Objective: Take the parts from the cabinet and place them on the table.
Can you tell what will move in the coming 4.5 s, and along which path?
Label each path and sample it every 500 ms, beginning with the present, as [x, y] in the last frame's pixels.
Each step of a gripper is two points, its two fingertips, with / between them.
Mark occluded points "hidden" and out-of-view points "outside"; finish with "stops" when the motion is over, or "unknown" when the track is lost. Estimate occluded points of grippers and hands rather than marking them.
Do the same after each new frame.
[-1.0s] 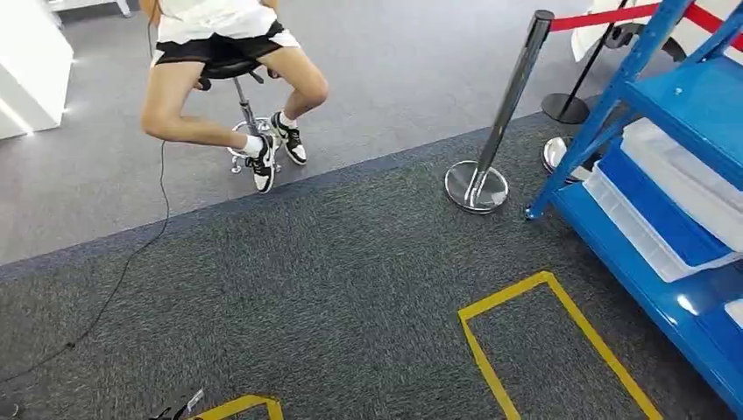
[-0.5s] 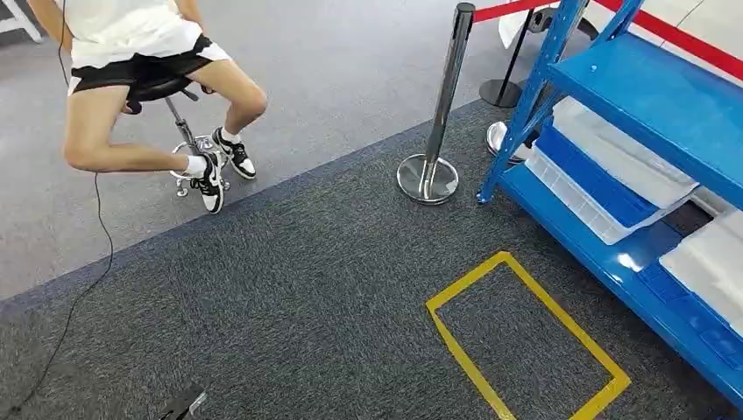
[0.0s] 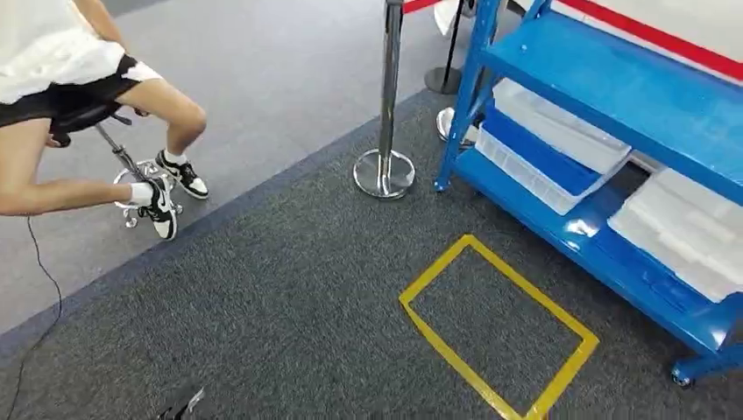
left gripper: [203, 392]/[195, 385] [200, 391]/[192, 384] [202, 392]/[195, 384] [206, 394]/[196, 386] [204, 392]/[196, 384] [210, 394]/[202, 386] [207, 393]/[199, 386] [208, 418]/[199, 413] outside outside

